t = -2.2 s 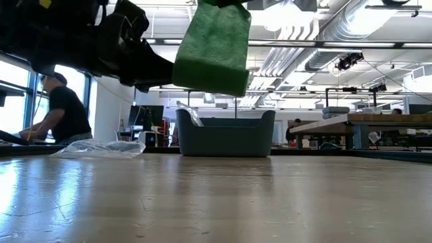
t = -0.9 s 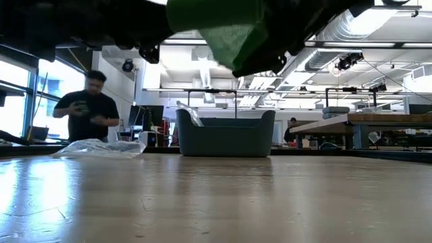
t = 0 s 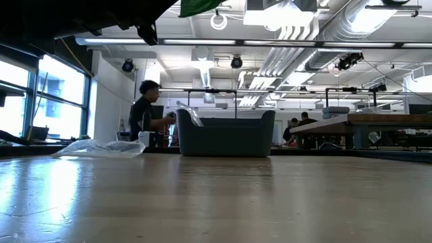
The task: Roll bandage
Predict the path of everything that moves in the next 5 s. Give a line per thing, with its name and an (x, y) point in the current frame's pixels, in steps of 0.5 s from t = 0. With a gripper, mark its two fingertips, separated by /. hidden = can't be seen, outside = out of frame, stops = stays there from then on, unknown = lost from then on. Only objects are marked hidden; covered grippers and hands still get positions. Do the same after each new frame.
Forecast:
green bandage roll: (206, 1) (208, 3) hidden hidden hidden (217, 66) (220, 145) (222, 115) (230, 48) (227, 24) (223, 28)
robot's left gripper: outside outside outside outside outside (194, 37)/(189, 22) (197, 66)/(195, 56) (189, 75)/(183, 73) (196, 11)/(188, 7) (202, 16)/(198, 16) (201, 20)/(197, 18)
robot's right gripper: outside outside outside outside outside (241, 65)/(241, 65) (233, 147)/(232, 147) (231, 136)/(230, 136) (249, 43)/(248, 43) (242, 36)/(242, 36) (226, 41)/(226, 41)

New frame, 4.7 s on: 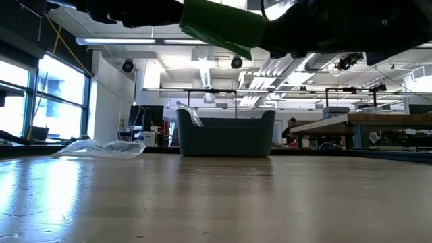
green bandage roll: (223, 24) (222, 31) (221, 38) (222, 29) (225, 16) (222, 14) (224, 12) (224, 8) (223, 10) (222, 13) hidden
robot's left gripper: (201, 18)/(198, 19) (197, 32)/(196, 31) (204, 43)/(204, 43) (212, 16)/(212, 15) (212, 16)/(212, 15) (212, 13)/(213, 12) (213, 6)/(213, 4) (212, 10)/(213, 9) (210, 12)/(210, 11) (208, 8)/(208, 7) (209, 6)/(209, 5)
robot's right gripper: (238, 35)/(238, 35) (227, 51)/(227, 51) (268, 29)/(264, 24) (223, 6)/outside outside (219, 36)/(218, 29) (225, 39)/(225, 37) (228, 50)/(228, 50) outside outside (225, 7)/(225, 7)

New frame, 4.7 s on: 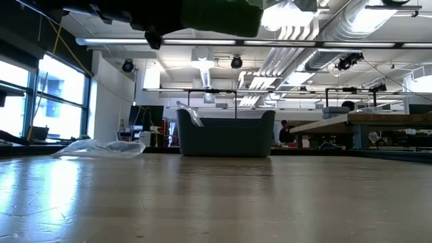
green bandage roll: (221, 15) hidden hidden hidden hidden hidden hidden hidden hidden hidden (237, 1)
robot's left gripper: (207, 19)/(207, 18) (209, 3)/(209, 2) outside outside outside outside outside stops
robot's right gripper: outside (221, 21)/(221, 21) outside outside outside outside outside outside outside outside outside

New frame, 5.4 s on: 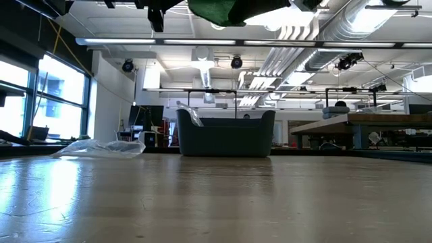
green bandage roll: (219, 4) (220, 7) (221, 11) (227, 69) (232, 127) (234, 142) (229, 146) (229, 147) (229, 147) (228, 147) (230, 139)
robot's left gripper: outside outside outside (210, 61)/(210, 60) (217, 143)/(217, 142) (222, 137)/(222, 137) (212, 151)/(213, 150) (212, 152)/(212, 151) (214, 149)/(214, 148) stops
robot's right gripper: (229, 23)/(229, 20) (236, 37)/(236, 37) (241, 27)/(240, 26) (251, 46)/(244, 40) (235, 113)/(230, 111) (251, 119)/(244, 119) (241, 155)/(237, 152) (243, 167)/(242, 167) (242, 146)/(242, 146) (238, 162)/(235, 160) (235, 165)/(235, 165)

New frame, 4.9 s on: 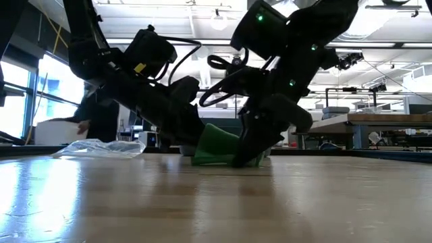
green bandage roll: (228, 146) (237, 110) (244, 83) (247, 78) (248, 72) (248, 68) (248, 64) (244, 51) (236, 29) hidden (222, 41)
robot's left gripper: (215, 148)/(215, 147) (222, 119)/(223, 118) (229, 90)/(229, 89) (232, 77)/(232, 76) (233, 73)/(233, 71) (234, 69)/(234, 68) (235, 64)/(235, 63) (233, 52)/(233, 52) (220, 18)/(220, 18) outside (210, 31)/(209, 30)
robot's right gripper: (233, 169)/(233, 169) (242, 92)/(242, 92) (253, 67)/(253, 67) (261, 78)/(261, 78) (249, 72)/(250, 72) (244, 51)/(246, 56) (244, 41)/(243, 46) (274, 6)/(270, 16) (282, 35)/(275, 45) outside outside

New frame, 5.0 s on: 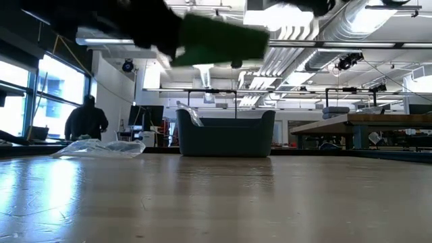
green bandage roll: (222, 41) (226, 136) (227, 138) (240, 148) (243, 151) stops
clear plastic bag: (100, 149) (100, 149) (100, 149) (100, 149) (100, 149) (100, 149) (126, 149) (131, 149) (136, 149) (154, 139) (175, 123)
robot's left gripper: (210, 31)/(209, 30) (216, 127)/(216, 127) (218, 125)/(218, 124) (186, 159)/(185, 160) (151, 134)/(149, 135) (110, 136)/(111, 140) (133, 150)/(136, 149) (124, 142)/(119, 140) (97, 157)/(94, 160) (123, 139)/(122, 139) (144, 86)/(144, 86)
robot's right gripper: outside (233, 95)/(234, 101) (236, 143)/(234, 146) (248, 153)/(247, 154) (249, 155)/(250, 155) (243, 114)/(243, 118) (242, 103)/(242, 108) (244, 102)/(243, 107) (242, 99)/(241, 105) (222, 54)/(219, 61) (176, 74)/(176, 74)

